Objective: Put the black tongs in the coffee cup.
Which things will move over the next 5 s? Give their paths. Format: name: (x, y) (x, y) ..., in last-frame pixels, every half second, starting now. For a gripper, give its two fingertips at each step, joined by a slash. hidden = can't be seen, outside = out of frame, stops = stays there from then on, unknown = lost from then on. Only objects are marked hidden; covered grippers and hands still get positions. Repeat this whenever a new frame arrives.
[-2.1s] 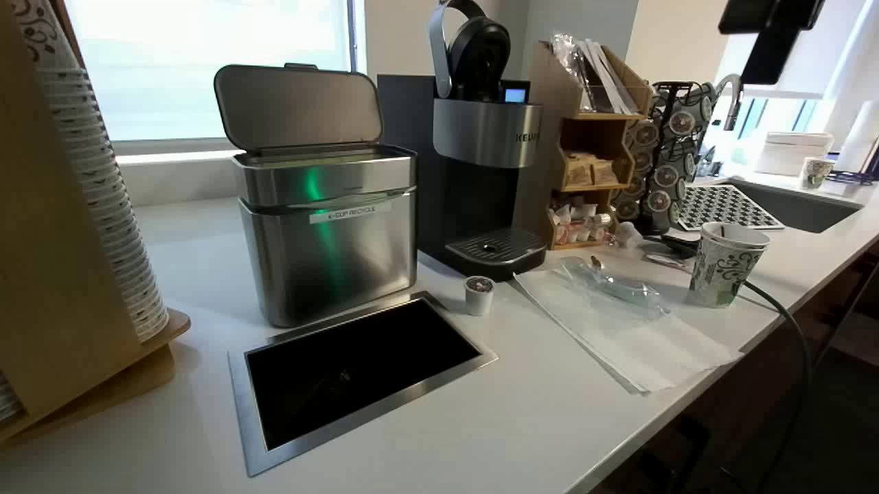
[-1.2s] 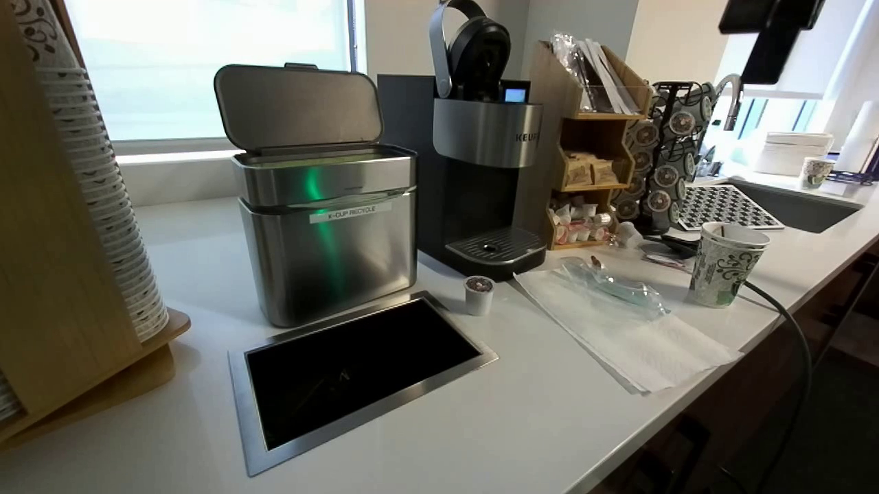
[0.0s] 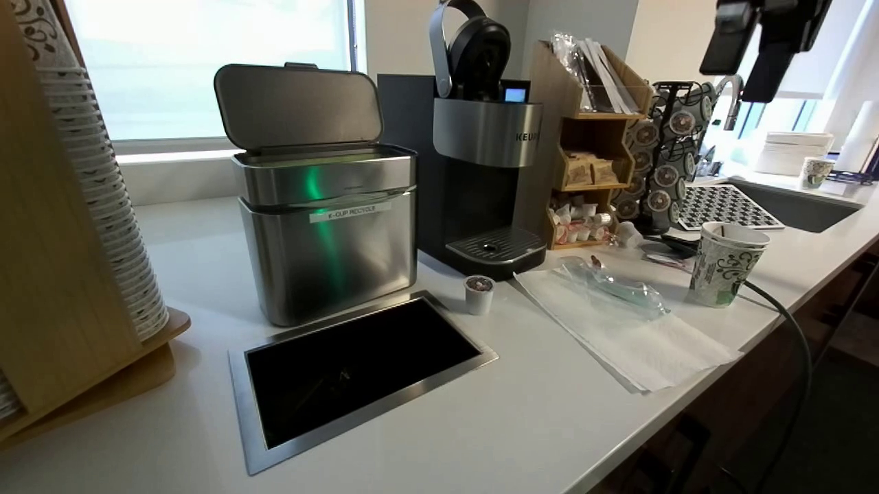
gripper: (753, 102)/(719, 79) (788, 127)/(735, 118) (825, 131)/(767, 121) (828, 155)/(768, 143) (831, 200)/(772, 187) (827, 198)/(769, 185) (813, 239)/(760, 221) (793, 256)/(746, 234) (748, 264)/(710, 241) (758, 259)/(722, 237) (743, 266)/(710, 244)

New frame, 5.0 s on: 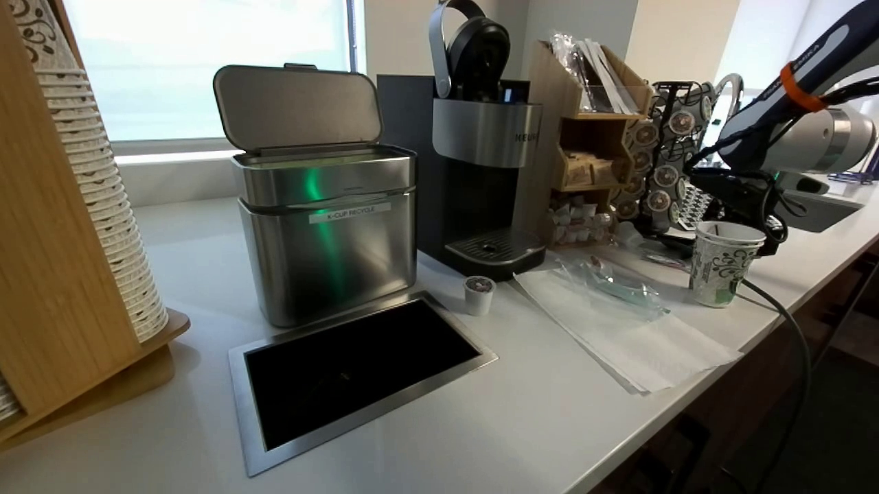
black tongs: (711, 250) (722, 247) (764, 232) (823, 166) (788, 96) (779, 62) (778, 82) (772, 120) (758, 161) (746, 163) (754, 188)
gripper: (743, 266)/(710, 244) (741, 265)/(721, 253) (774, 242)/(761, 235) (836, 172)/(818, 167) (799, 94)/(780, 91) (798, 49)/(780, 45) (794, 36)/(773, 37) (785, 98)/(761, 100) (778, 121)/(755, 120) (758, 133)/(736, 133) (764, 156)/(742, 156)

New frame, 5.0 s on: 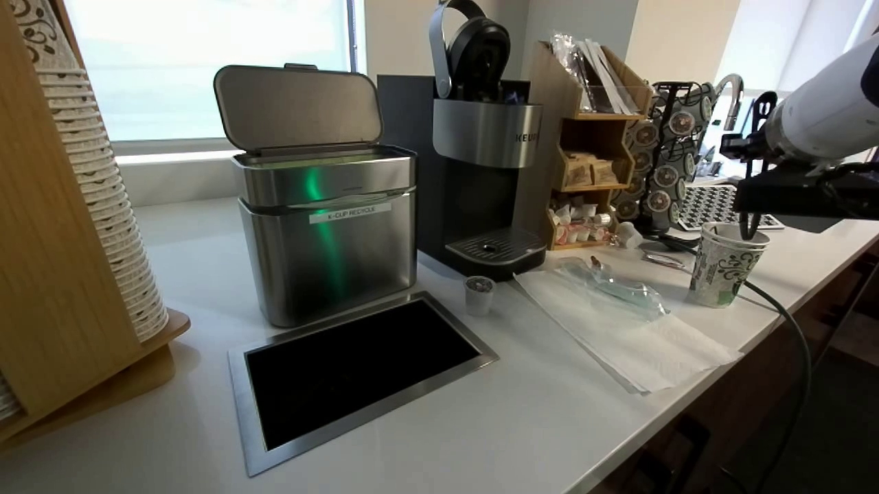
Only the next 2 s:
black tongs: (754, 188) (740, 217) (734, 232) (738, 239) (742, 243)
gripper: (764, 156)/(742, 156) (743, 181)/(722, 181) (747, 198)/(708, 200) (763, 182)/(698, 183) (793, 121)/(726, 112)

